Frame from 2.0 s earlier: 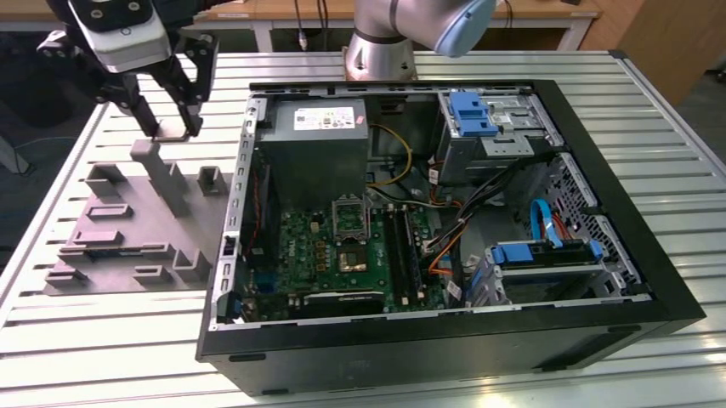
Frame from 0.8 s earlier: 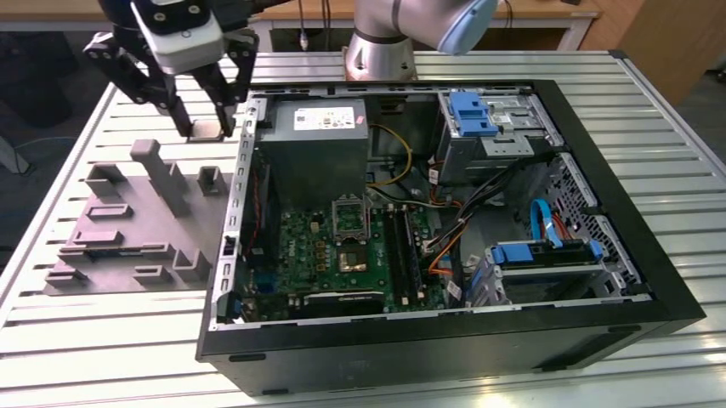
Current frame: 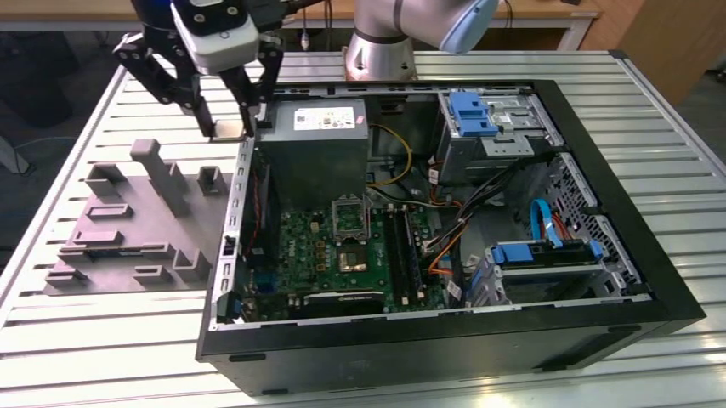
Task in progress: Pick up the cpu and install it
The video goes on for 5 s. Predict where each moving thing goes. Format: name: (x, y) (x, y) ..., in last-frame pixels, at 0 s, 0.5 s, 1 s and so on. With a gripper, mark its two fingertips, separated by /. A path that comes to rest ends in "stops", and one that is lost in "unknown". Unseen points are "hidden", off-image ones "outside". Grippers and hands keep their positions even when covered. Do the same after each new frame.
square silver CPU chip: (228, 131) (232, 131) (235, 131) (239, 131) (242, 132) (245, 136) (252, 140) (272, 140) (288, 141) (302, 143) (315, 144)
gripper: (252, 138)/(215, 140) (261, 138)/(224, 140) (264, 138)/(228, 140) (264, 138)/(228, 140) (264, 139)/(228, 140) (265, 143)/(228, 144) (274, 147)/(237, 148) (295, 146)/(258, 148) (316, 145)/(279, 147) (334, 145)/(298, 146) (340, 147)/(304, 148)

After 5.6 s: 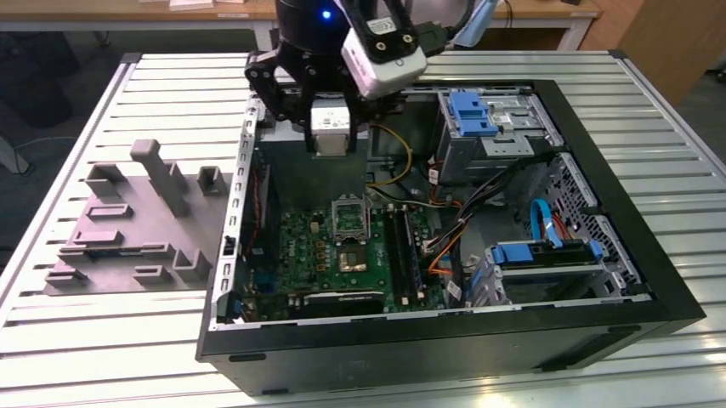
square silver CPU chip: (331, 146) (337, 147) (339, 148) (339, 148) (339, 151) (340, 154) (340, 157) (340, 160) stops
gripper: (353, 151)/(317, 152) (360, 152)/(324, 154) (360, 153)/(324, 154) (360, 153)/(325, 155) (361, 154)/(325, 155) (361, 154)/(325, 155) (361, 161)/(325, 163) (362, 166)/(327, 168) stops

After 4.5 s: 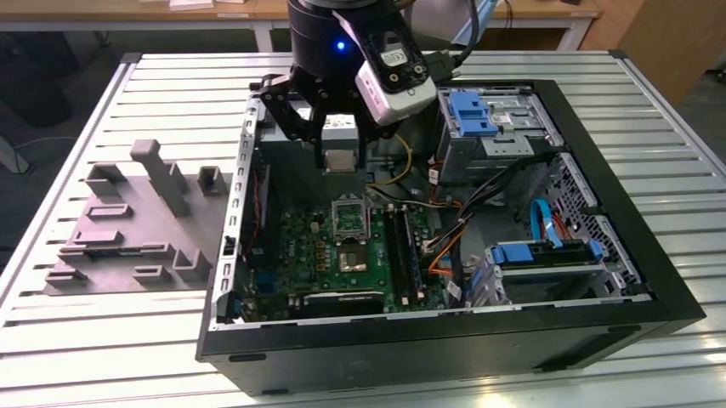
square silver CPU chip: (340, 161) (340, 163) (342, 167) (346, 173) (347, 180) (348, 186) (350, 192) (352, 198) (352, 202) (353, 207) (353, 211)
gripper: (362, 167)/(327, 168) (362, 167)/(327, 168) (363, 172)/(328, 174) (367, 178)/(333, 180) (368, 184)/(334, 186) (368, 191)/(335, 193) (370, 196)/(337, 198) (372, 202)/(340, 205) (373, 207)/(342, 209) (373, 212)/(342, 214) (373, 216)/(343, 218)

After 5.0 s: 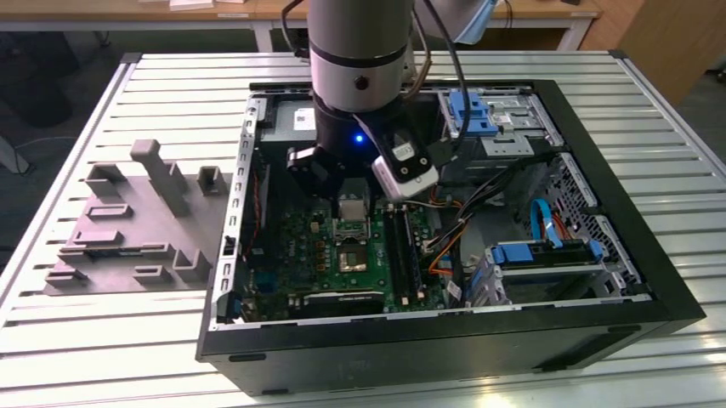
square silver CPU chip: (353, 211) (353, 211) (353, 212) (353, 217) (353, 225) (353, 232) (353, 237) (353, 241) (353, 245) stops
gripper: (373, 216)/(343, 218) (373, 218)/(343, 220) (373, 218)/(343, 220) (373, 222)/(343, 224) (374, 230)/(344, 232) (374, 236)/(344, 238) (374, 240)/(345, 242) (373, 246)/(345, 248) (373, 250)/(345, 252) stops

